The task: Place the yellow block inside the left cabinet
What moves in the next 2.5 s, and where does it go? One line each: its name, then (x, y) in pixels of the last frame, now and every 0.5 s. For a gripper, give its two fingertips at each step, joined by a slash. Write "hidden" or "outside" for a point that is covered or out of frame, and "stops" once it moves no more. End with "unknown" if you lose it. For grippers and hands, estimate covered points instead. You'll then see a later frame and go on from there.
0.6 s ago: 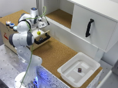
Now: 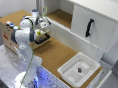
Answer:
yellow block: (39, 33) (39, 33) (39, 32) (42, 27) (44, 22) (47, 17)
gripper: (40, 29)/(35, 32) (41, 30)/(36, 33) (41, 30)/(39, 32) (42, 26)/(40, 27) (43, 19)/(40, 19) (49, 16)/(47, 15)

